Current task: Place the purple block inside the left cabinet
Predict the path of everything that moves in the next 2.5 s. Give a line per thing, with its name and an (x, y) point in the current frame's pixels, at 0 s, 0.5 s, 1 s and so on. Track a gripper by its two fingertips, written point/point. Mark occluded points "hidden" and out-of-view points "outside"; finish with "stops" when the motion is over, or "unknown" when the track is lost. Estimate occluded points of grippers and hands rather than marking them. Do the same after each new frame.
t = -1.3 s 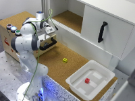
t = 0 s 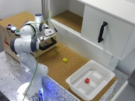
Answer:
purple block: (42, 41) (45, 36) (53, 27) (59, 22) (61, 21) (62, 21)
gripper: (44, 38)/(41, 39) (46, 33)/(44, 34) (54, 25)/(52, 25) (61, 19)/(58, 19) (62, 18)/(60, 17) (64, 19)/(61, 18)

